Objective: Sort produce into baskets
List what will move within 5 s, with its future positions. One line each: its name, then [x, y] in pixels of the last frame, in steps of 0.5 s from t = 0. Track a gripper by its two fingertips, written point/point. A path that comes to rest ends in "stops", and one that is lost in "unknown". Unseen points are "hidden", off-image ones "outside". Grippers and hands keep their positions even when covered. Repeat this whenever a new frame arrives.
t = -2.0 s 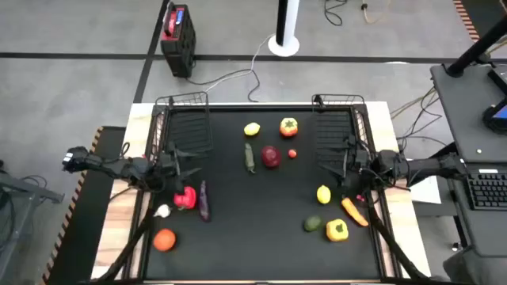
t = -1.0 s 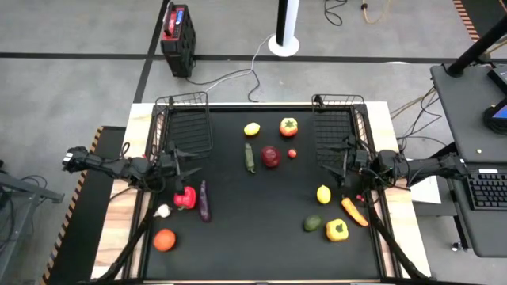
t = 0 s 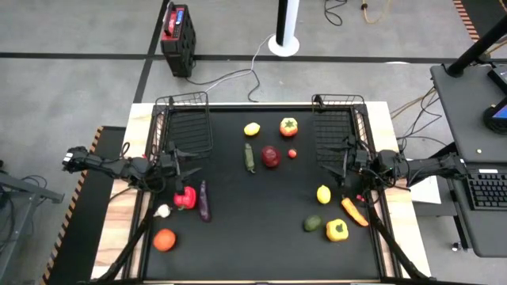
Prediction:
left gripper: [200, 154]/[201, 168] [200, 154]/[201, 168] [200, 155]/[200, 165] [200, 155]/[199, 163] [199, 156]/[198, 162] [202, 158]/[199, 167] [214, 157]/[214, 172] [220, 154]/[225, 170] stops
right gripper: [320, 165]/[325, 147] [320, 165]/[325, 147] [320, 163]/[324, 148] [320, 160]/[324, 148] [322, 159]/[325, 148] [321, 158]/[322, 147] [313, 159]/[313, 144] [291, 161]/[290, 143] [273, 163]/[272, 144] [271, 165]/[270, 146] [269, 165]/[267, 146]

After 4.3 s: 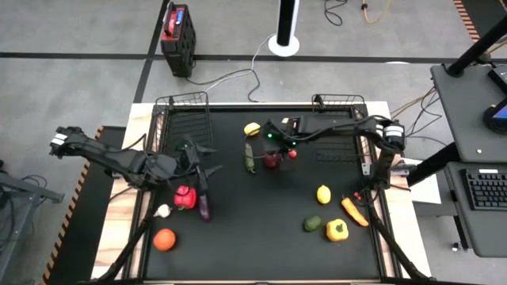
dark red mango: [271, 157] [267, 158] [263, 160] [260, 162] [259, 162] [259, 163] [259, 162] [260, 159] [272, 137] [294, 116] [327, 108]
left gripper: [217, 150]/[223, 165] [218, 151]/[224, 166] [220, 152]/[225, 167] [221, 153]/[227, 168] [222, 155]/[227, 171] [222, 157]/[227, 175] [224, 158]/[228, 175] [226, 158]/[231, 174] [227, 157]/[232, 173] [229, 155]/[233, 172] [230, 154]/[235, 170]
right gripper: [272, 165]/[271, 146] [270, 165]/[268, 146] [268, 166]/[266, 147] [266, 167]/[263, 148] [264, 169]/[261, 150] [261, 171]/[259, 153] [260, 171]/[258, 153] [261, 168]/[259, 151] [273, 146]/[273, 129] [293, 126]/[296, 109] [324, 117]/[331, 102]

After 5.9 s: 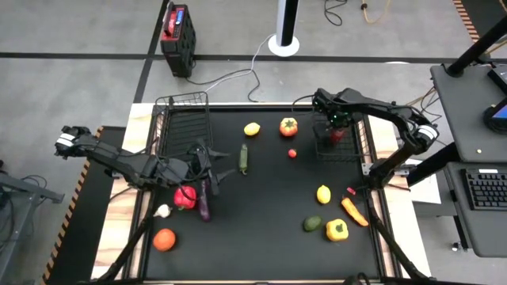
green cucumber: [244, 159] [244, 159] [244, 159] [244, 159] [244, 159] [244, 159] hidden hidden hidden hidden [234, 142]
left gripper: [231, 154]/[236, 170] [228, 159]/[235, 174] [226, 163]/[234, 177] [227, 165]/[239, 177] [232, 164]/[249, 173] [239, 161]/[259, 167] [237, 161]/[257, 165] [238, 162]/[253, 164] [238, 160]/[249, 162] [234, 154]/[244, 156] [229, 147]/[239, 149]
right gripper: [327, 139]/[341, 123] [325, 136]/[338, 119] [323, 133]/[336, 116] [321, 135]/[331, 118] [320, 140]/[326, 122] [322, 142]/[329, 123] stops

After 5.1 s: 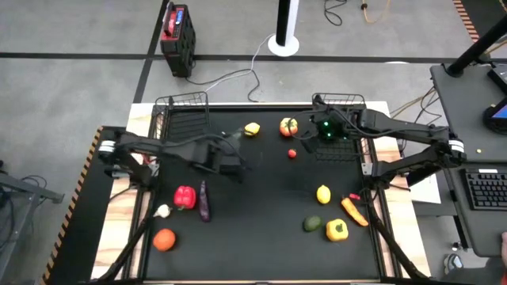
green cucumber: [234, 142] [197, 121] [190, 127] [184, 130] [182, 134] [185, 139] [190, 141] stops
left gripper: [228, 146]/[238, 148] [191, 123]/[200, 127] [185, 127]/[194, 131] [179, 129]/[189, 133] [176, 129]/[190, 133] [176, 129]/[195, 135] [178, 132]/[196, 140] [182, 150]/[197, 160] [188, 169]/[202, 178] [193, 176]/[207, 187] [193, 177]/[208, 188]
right gripper: [321, 145]/[327, 127] [320, 146]/[326, 127] [320, 146]/[326, 127] [320, 146]/[326, 127] [320, 146]/[326, 127] [320, 146]/[326, 127] [320, 148]/[326, 130] [321, 167]/[322, 149] [323, 197]/[317, 180] [320, 221]/[309, 206] [318, 229]/[307, 215]

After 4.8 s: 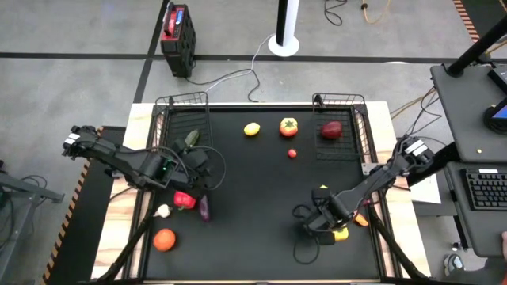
left gripper: [193, 177]/[208, 188] [193, 177]/[208, 188] [193, 177]/[208, 188] [193, 177]/[208, 188] [193, 177]/[208, 188] [193, 177]/[208, 188] [193, 177]/[208, 188] [193, 177]/[208, 188] [193, 177]/[208, 188] [193, 178]/[208, 189] [195, 188]/[211, 196]
right gripper: [318, 229]/[307, 215] [318, 230]/[307, 217] [317, 229]/[308, 218] [296, 194]/[292, 181] [294, 130]/[297, 117] [323, 113]/[329, 101] [330, 127]/[337, 116] [329, 134]/[335, 122] [328, 139]/[335, 123] [327, 136]/[336, 119] [308, 141]/[314, 123]

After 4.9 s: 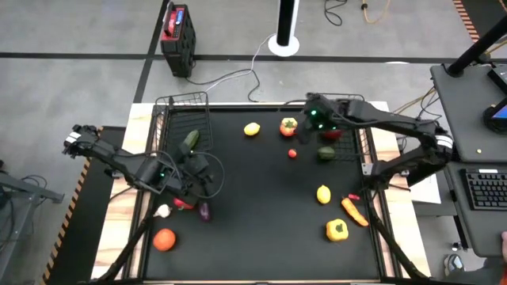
right gripper: [312, 139]/[318, 120] [289, 155]/[292, 138] [289, 158]/[293, 143] [290, 158]/[294, 145] [291, 159]/[294, 148] [291, 158]/[294, 149] [290, 154]/[293, 146] [296, 139]/[300, 132] [319, 121]/[323, 114] [331, 126]/[335, 119] [335, 136]/[339, 129]

